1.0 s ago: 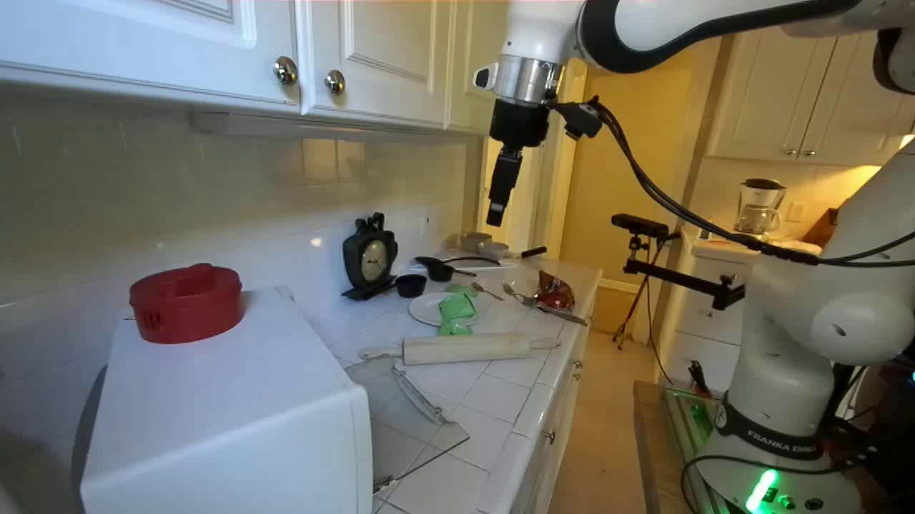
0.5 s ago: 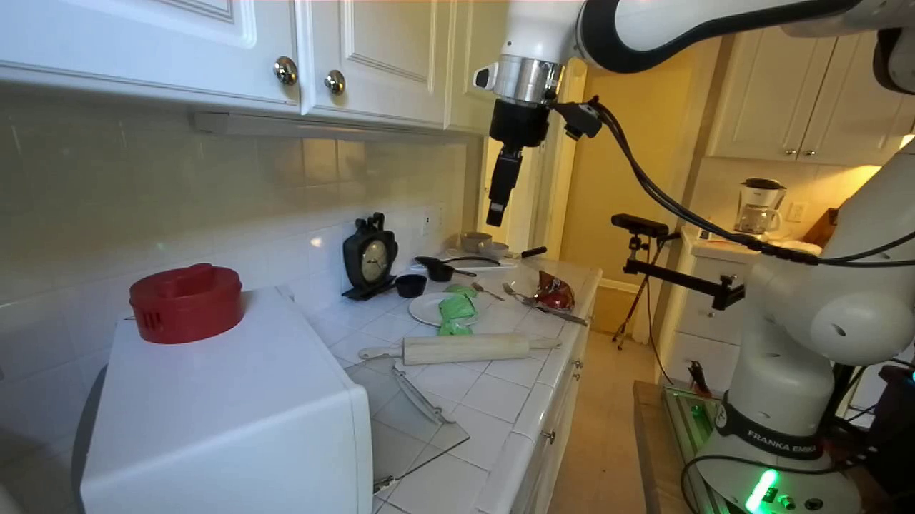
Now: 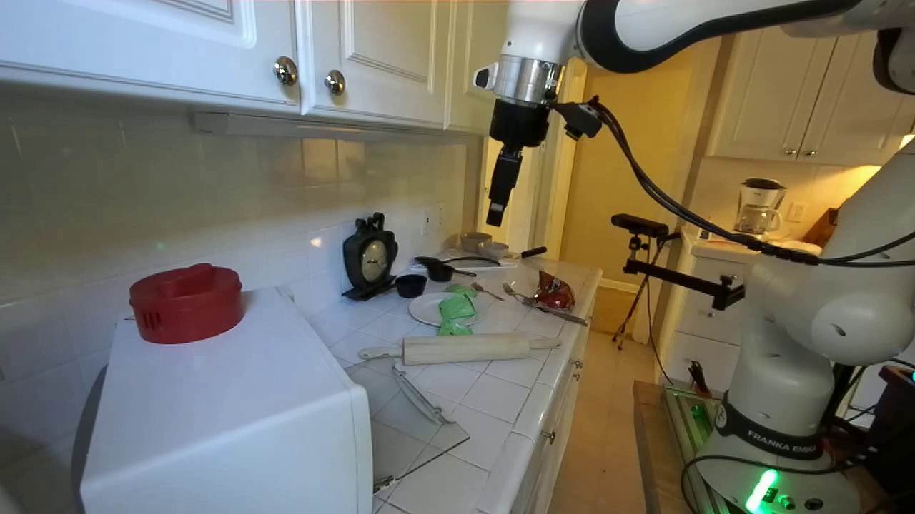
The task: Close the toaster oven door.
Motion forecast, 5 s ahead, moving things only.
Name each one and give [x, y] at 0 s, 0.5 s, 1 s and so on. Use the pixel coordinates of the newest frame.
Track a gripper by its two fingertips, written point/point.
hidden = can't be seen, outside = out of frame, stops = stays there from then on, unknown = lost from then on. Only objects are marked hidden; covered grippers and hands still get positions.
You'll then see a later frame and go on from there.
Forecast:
gripper: [500, 205]/[492, 222] [504, 227]/[488, 241] [539, 273]/[514, 283] [530, 272]/[503, 269] [508, 280]/[487, 273] [492, 308]/[474, 304] [499, 332]/[482, 329] [494, 337]/[474, 331] [493, 340]/[474, 335] [476, 352]/[458, 347] [444, 358]/[423, 351]

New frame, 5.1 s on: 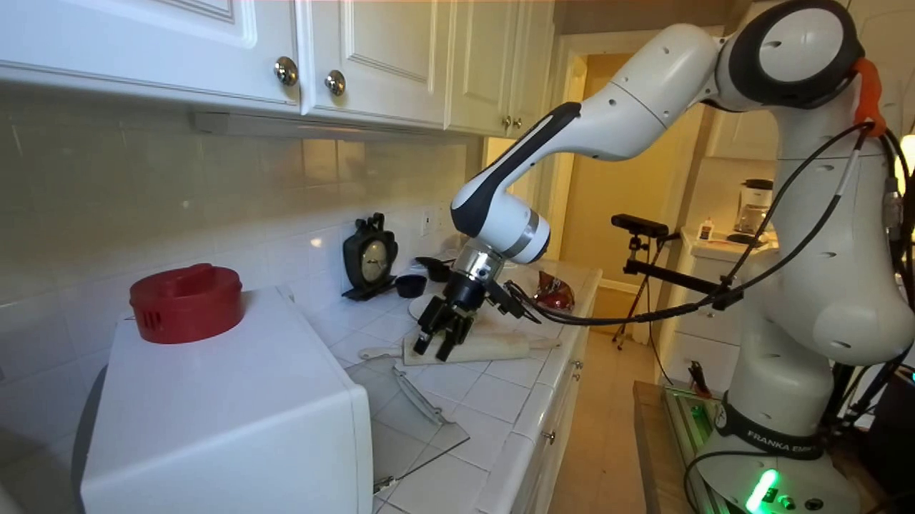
glass toaster oven door: [392, 413] [392, 413] [392, 413] [390, 410] [387, 401] [378, 390] [363, 382] [346, 374] [330, 367] stops
gripper: [441, 359]/[420, 353] [418, 368]/[395, 361] [407, 370]/[381, 361] [395, 364]/[369, 351] [387, 357]/[363, 342] [370, 339]/[348, 322] [366, 331]/[344, 321] [371, 324]/[348, 324] [376, 293]/[353, 297] [396, 300]/[370, 304] [488, 325]/[460, 337]

